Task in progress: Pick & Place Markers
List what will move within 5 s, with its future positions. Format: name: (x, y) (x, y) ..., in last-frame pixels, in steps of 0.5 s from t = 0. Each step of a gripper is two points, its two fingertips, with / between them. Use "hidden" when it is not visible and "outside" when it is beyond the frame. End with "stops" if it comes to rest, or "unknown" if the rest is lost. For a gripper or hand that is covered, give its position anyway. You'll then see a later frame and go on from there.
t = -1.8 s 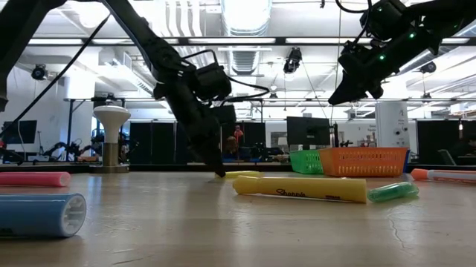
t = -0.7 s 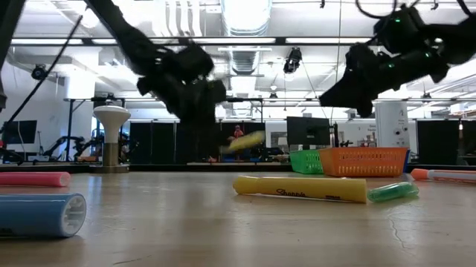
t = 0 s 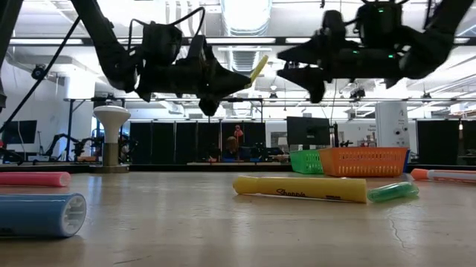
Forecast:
slim yellow highlighter: (256, 72) (256, 72) (255, 71) (303, 98) (351, 124) (371, 146) hidden hidden hidden hidden hidden
thick yellow Sharpie highlighter: (300, 188) (300, 188) (300, 188) (300, 188) (300, 188) (300, 188) (300, 188) (300, 188) (300, 188) (300, 188) (294, 173)
robot's left gripper: (249, 85)/(249, 84) (249, 84)/(249, 83) (249, 84)/(249, 82) (239, 87)/(239, 84) (222, 94)/(222, 92) (184, 86)/(184, 84) (175, 95)/(174, 93) (174, 105)/(174, 103) (186, 86)/(186, 85) (186, 83)/(186, 83) (186, 81)/(186, 81)
robot's right gripper: (277, 58)/(276, 73) (254, 56)/(254, 69) (255, 57)/(255, 60) (300, 84)/(301, 86) (358, 119)/(360, 119) (368, 143)/(371, 142) (358, 131)/(366, 130) (340, 102)/(342, 103) (321, 97)/(322, 98) (305, 105)/(309, 110) (281, 125)/(290, 133)

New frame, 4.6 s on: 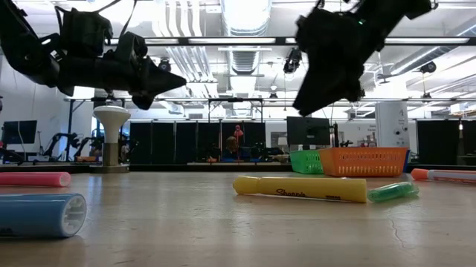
thick yellow Sharpie highlighter: (300, 188) (293, 169) (286, 150) (280, 131) (318, 136) (356, 141) hidden hidden hidden hidden hidden
robot's left gripper: (186, 82)/(186, 82) (186, 81)/(186, 81) (186, 80)/(186, 80) (185, 81)/(185, 81) (184, 87)/(184, 87) (183, 92)/(183, 92) (184, 92)/(184, 92) (182, 101)/(182, 101) (166, 107)/(164, 101) (65, 103)/(53, 95) outside
robot's right gripper: (297, 108)/(302, 114) (277, 128)/(286, 137) (293, 188)/(297, 186) (281, 134)/(281, 136) (336, 103)/(335, 102) (356, 143)/(354, 142) (359, 153)/(356, 151) (330, 117)/(329, 118) (310, 97)/(309, 99) (308, 80)/(307, 82) (310, 72)/(307, 75)

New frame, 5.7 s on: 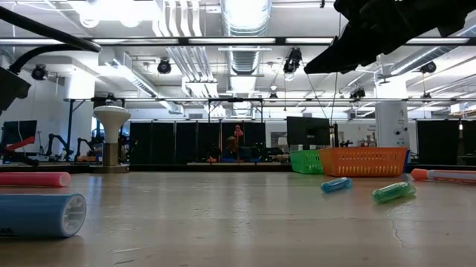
robot's right gripper: (308, 68)/(305, 71) (307, 66)/(304, 68) (307, 66)/(304, 68) (313, 61)/(309, 63) (317, 56)/(312, 59) (316, 53)/(311, 56) (316, 53)/(311, 56) (317, 53)/(311, 56) (317, 52)/(312, 55) (317, 52)/(312, 55) (314, 56)/(310, 58)

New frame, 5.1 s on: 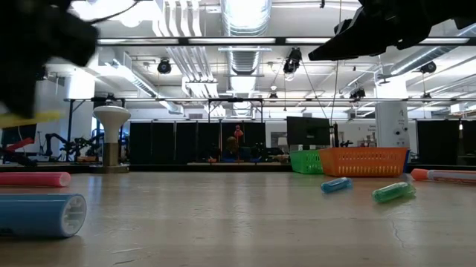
slim yellow highlighter: (24, 119) (148, 88) (209, 68) (222, 56) (226, 50) (249, 60) (306, 92) (348, 123) hidden hidden hidden
robot's left gripper: (7, 122)/(8, 120) (189, 85)/(189, 83) (226, 67)/(227, 64) (233, 65)/(233, 63) (229, 66)/(229, 62) (222, 67)/(222, 63) (224, 99)/(225, 97) (223, 100)/(224, 98) (221, 109)/(222, 107) (221, 109)/(222, 107) (233, 83)/(233, 81)
robot's right gripper: (314, 56)/(310, 58) (288, 73)/(285, 71) (229, 76)/(228, 56) (211, 71)/(211, 58) (211, 58)/(211, 53) (225, 57)/(226, 53) (297, 98)/(297, 97) (342, 129)/(344, 128) (358, 158)/(361, 157) (354, 151)/(362, 149) (346, 141)/(349, 140)

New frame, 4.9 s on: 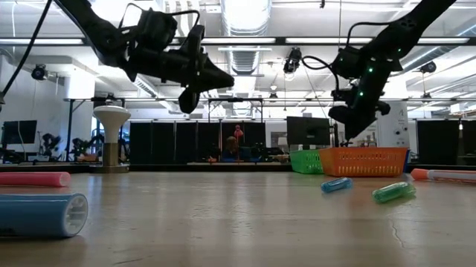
translucent blue pen: (336, 185) (336, 185) (336, 185) (336, 185) (336, 185) (336, 185) (337, 185) (343, 184) (348, 184) (348, 184) (343, 184)
robot's left gripper: (232, 85)/(233, 82) (234, 81)/(235, 78) (229, 77)/(229, 77) (208, 94)/(208, 94) (202, 102)/(202, 102) (200, 106)/(200, 106) (199, 107)/(199, 107) (199, 107)/(199, 107) (199, 108)/(199, 108) (194, 115)/(194, 115) (188, 120)/(188, 120)
robot's right gripper: (347, 140)/(352, 139) (334, 140)/(335, 140) (316, 131)/(316, 131) (326, 125)/(326, 131) (333, 112)/(324, 118) (344, 154)/(323, 154) (352, 182)/(336, 180) (357, 176)/(341, 173) (348, 129)/(370, 134) (337, 176)/(366, 177) (337, 186)/(363, 187)

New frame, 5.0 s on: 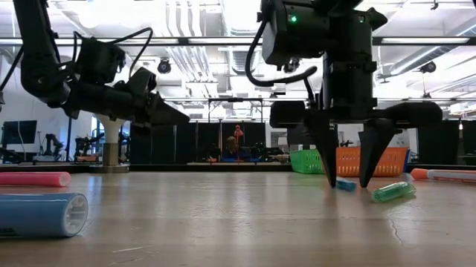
translucent blue pen: (343, 184) (328, 169) (325, 143) (332, 118) hidden hidden hidden hidden hidden hidden hidden
robot's left gripper: (188, 120)/(188, 120) (187, 121)/(187, 121) (187, 121)/(187, 121) (187, 122)/(187, 122) (189, 124)/(189, 124) (194, 118)/(194, 118) (208, 90)/(208, 90) (233, 55)/(233, 55) (228, 55)/(228, 55) (218, 64)/(218, 64) (218, 67)/(218, 67)
robot's right gripper: (337, 186)/(363, 187) (337, 188)/(347, 188) (309, 134)/(314, 135) (351, 132)/(354, 132) (371, 155)/(375, 153) (358, 147)/(363, 146) (333, 118)/(333, 118) (339, 104)/(339, 104) (366, 113)/(370, 117) (432, 149)/(443, 153) (453, 177)/(466, 177)

